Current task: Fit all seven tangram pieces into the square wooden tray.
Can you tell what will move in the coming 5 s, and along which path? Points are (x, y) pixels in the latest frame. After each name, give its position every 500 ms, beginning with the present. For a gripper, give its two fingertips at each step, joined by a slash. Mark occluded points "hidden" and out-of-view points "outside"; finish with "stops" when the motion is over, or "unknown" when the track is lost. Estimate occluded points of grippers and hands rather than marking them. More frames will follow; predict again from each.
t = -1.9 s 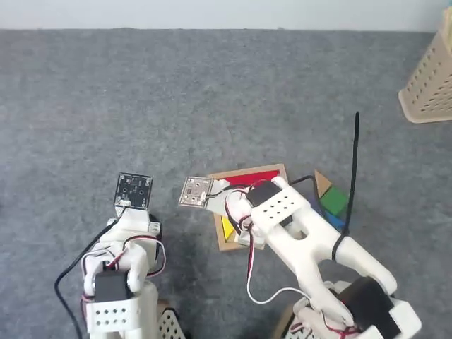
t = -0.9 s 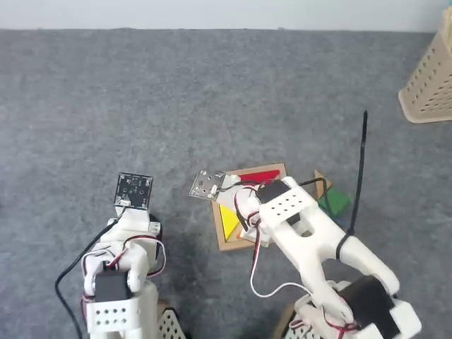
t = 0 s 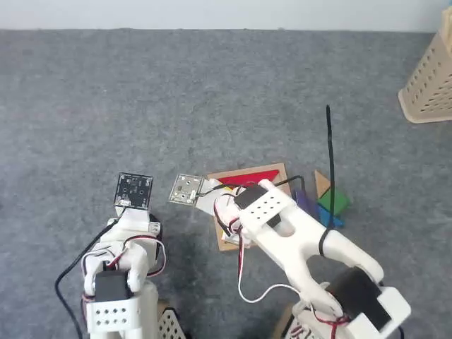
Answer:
right gripper: (244, 233)/(247, 225) (244, 234)/(247, 226) (243, 232)/(246, 224) (244, 219)/(249, 212) (261, 217)/(267, 211) (259, 217)/(264, 211) (281, 191)/(290, 186) (311, 180)/(325, 177) (312, 185)/(330, 181) (317, 185)/(335, 182) (316, 184)/(332, 181)

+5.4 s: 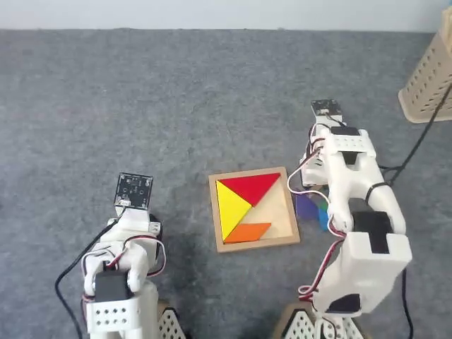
small tan triangle: (321, 182) hidden hidden hidden hidden hidden (254, 217) stops
right gripper: (315, 183)/(328, 180) (294, 196)/(303, 190) (272, 210)/(278, 200) (260, 219)/(262, 207) (257, 222)/(258, 209) (257, 223)/(258, 208) (271, 205)/(277, 192) (308, 198)/(322, 192) (326, 205)/(346, 200) (326, 205)/(350, 201) (329, 200)/(354, 198)

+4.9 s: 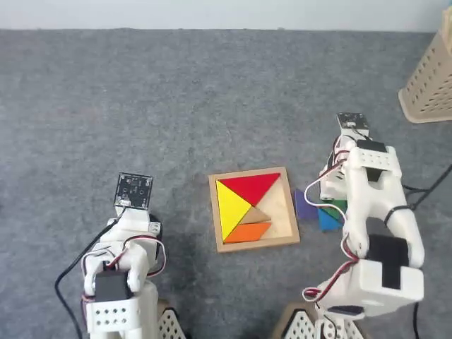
green square: (335, 205) (331, 198) (330, 197) hidden (329, 198) (327, 198) (321, 190) (303, 185) (269, 199) stops
right gripper: (328, 203)/(353, 201) (332, 189)/(357, 188) (322, 196)/(346, 191) (321, 210)/(342, 198) (318, 200)/(342, 197) (316, 196)/(339, 196) (311, 188)/(333, 188) (295, 185)/(313, 181) (263, 206)/(275, 189) stops

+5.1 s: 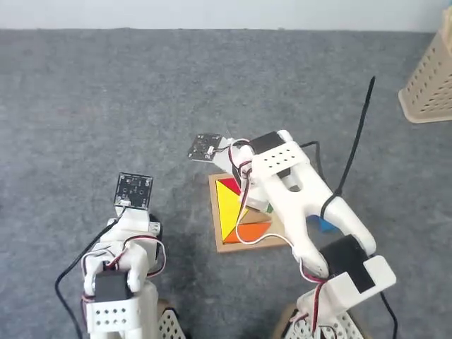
purple triangle: (305, 207) (305, 207) (305, 207) hidden (305, 207) (305, 207) (304, 207) (304, 200) (304, 192) (305, 188) (305, 188)
right gripper: (263, 208)/(272, 190) (263, 210)/(274, 188) (274, 191)/(291, 174) (304, 209)/(321, 192) (319, 227)/(335, 210) (320, 228)/(335, 213) (319, 227)/(334, 213) (321, 217)/(335, 204) (324, 205)/(336, 194) (326, 207)/(338, 197) (327, 219)/(340, 207)

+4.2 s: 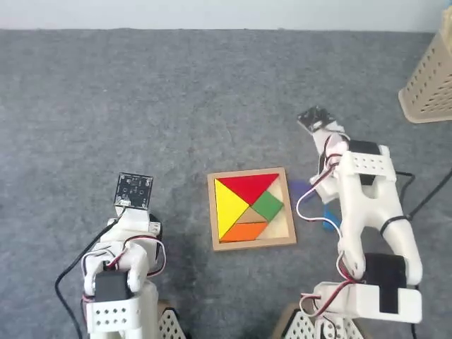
small blue triangle: (331, 221) hidden hidden hidden (337, 213) (317, 192) (287, 178) (283, 181) (280, 183) (279, 184) (278, 188)
right gripper: (325, 200)/(337, 190) (326, 212)/(339, 201) (327, 224)/(341, 212) (324, 226)/(340, 214) (327, 218)/(340, 207) (310, 192)/(322, 185) (280, 177)/(294, 174) (276, 181)/(290, 178) (273, 184)/(287, 182) stops

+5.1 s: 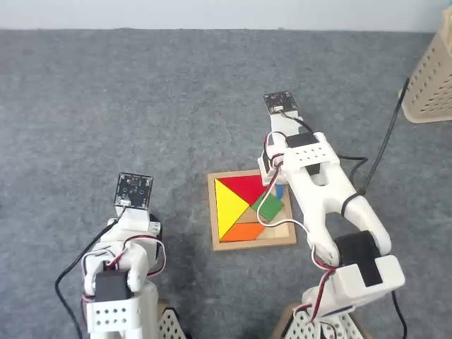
right gripper: (271, 187)/(288, 183) (272, 190)/(287, 186) (274, 192)/(286, 189) (268, 196)/(277, 192) (267, 196)/(275, 193) (268, 196)/(275, 193) (268, 198)/(276, 194) (273, 197)/(281, 194) (270, 198)/(278, 194) (268, 200)/(275, 196) (268, 201)/(275, 197)

